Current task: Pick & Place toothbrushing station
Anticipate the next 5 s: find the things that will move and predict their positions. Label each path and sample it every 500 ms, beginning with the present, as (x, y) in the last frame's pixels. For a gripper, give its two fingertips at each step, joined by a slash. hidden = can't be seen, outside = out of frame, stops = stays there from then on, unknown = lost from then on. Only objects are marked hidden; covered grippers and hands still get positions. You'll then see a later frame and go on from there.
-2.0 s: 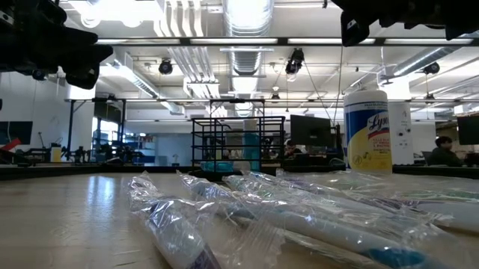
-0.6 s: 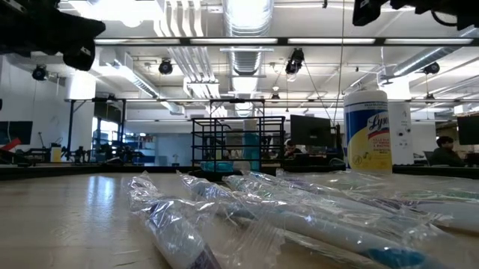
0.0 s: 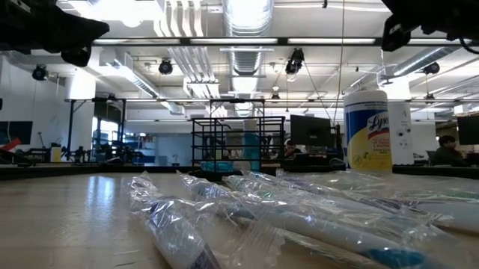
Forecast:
robot's left gripper: (104, 30)/(104, 30) (101, 33)/(101, 33) (103, 36)/(102, 34) (103, 44)/(103, 44) (101, 39)/(101, 39) (103, 45)/(103, 44) (101, 45)/(101, 45) (102, 48)/(101, 47) (103, 32)/(102, 31) (107, 24)/(105, 22) (120, 54)/(120, 54)
robot's right gripper: outside (397, 6)/(386, 15) (381, 18)/(380, 19) (366, 18)/(366, 19) outside outside outside (398, 25)/(398, 25) (395, 41)/(395, 41) (391, 45)/(391, 45) (381, 44)/(381, 44)

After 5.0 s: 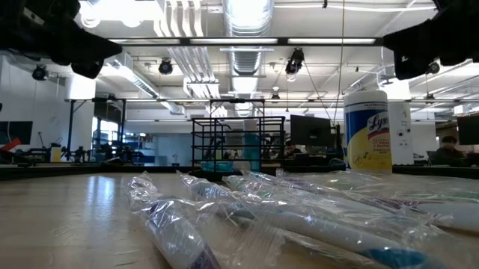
robot's right gripper: (381, 44)/(381, 44) (340, 26)/(340, 26) (305, 47)/(305, 47) outside outside outside outside outside outside outside outside

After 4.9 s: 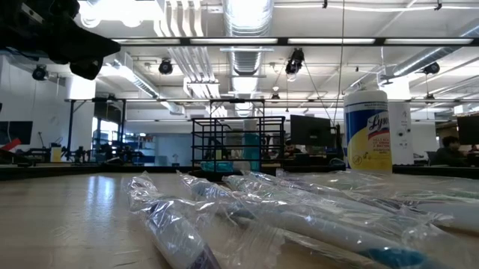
robot's right gripper: outside outside outside outside outside outside (442, 84)/(442, 84) (419, 132)/(417, 141) (426, 160)/(426, 163) (391, 164)/(392, 162) (418, 198)/(417, 193)

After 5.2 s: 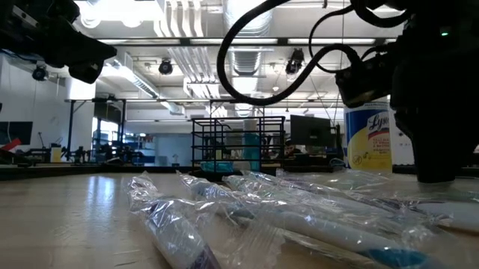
wrapped blue toothbrush: (428, 181) (411, 160) (390, 72) (378, 17) (384, 19) (354, 27) (314, 35) (275, 43) (268, 71) (265, 96) (265, 110)
robot's left gripper: (115, 58)/(114, 58) (115, 57)/(114, 57) (115, 57)/(114, 57) (115, 58)/(114, 57) (115, 58)/(114, 58) (115, 58)/(114, 58) (115, 60)/(114, 59) (115, 62)/(114, 62) (115, 68)/(114, 67) stops
robot's right gripper: (433, 210)/(431, 204) (418, 184)/(417, 184) (356, 76)/(355, 77) outside (376, 5)/(374, 6) outside outside (262, 26)/(262, 27) (263, 60)/(263, 61) (259, 85)/(260, 85) (258, 106)/(258, 106)

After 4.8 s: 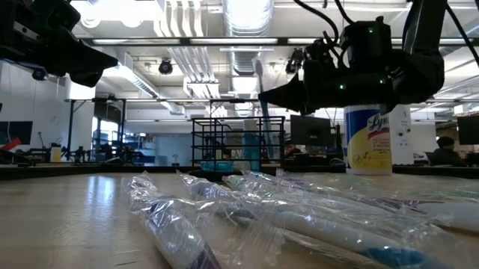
wrapped blue toothbrush: (265, 107) (265, 114) (266, 121) (266, 126) stops
robot's right gripper: (258, 96)/(259, 97) (257, 107)/(258, 109) (257, 105)/(260, 110) (260, 84)/(263, 92) (293, 11)/(290, 25) outside outside outside outside stops

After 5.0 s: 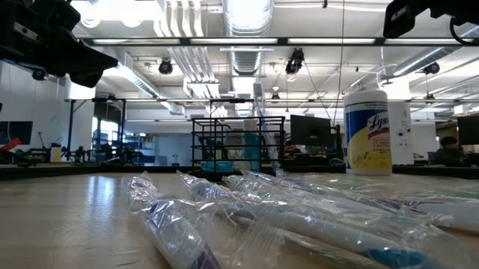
wrapped green toothbrush: (408, 184) (408, 184) (408, 184) (408, 184) (408, 184) (408, 184) (409, 184) (410, 182) (413, 183) (383, 152) (304, 76)
robot's left gripper: (115, 68)/(114, 68) (115, 68)/(114, 68) (114, 72)/(114, 72) (114, 72)/(114, 72) (114, 72)/(114, 71) (114, 72)/(114, 71) (114, 72)/(114, 71) (114, 72)/(114, 71) (114, 72)/(114, 71) (114, 72)/(114, 72) (121, 47)/(120, 47)
robot's right gripper: outside outside (370, 75)/(370, 75) (379, 117)/(377, 124) (418, 189)/(408, 188) (437, 220)/(422, 211) (407, 199)/(406, 198) (395, 151)/(390, 154) (428, 219)/(413, 208) (398, 175)/(397, 175) (284, 30)/(284, 31)

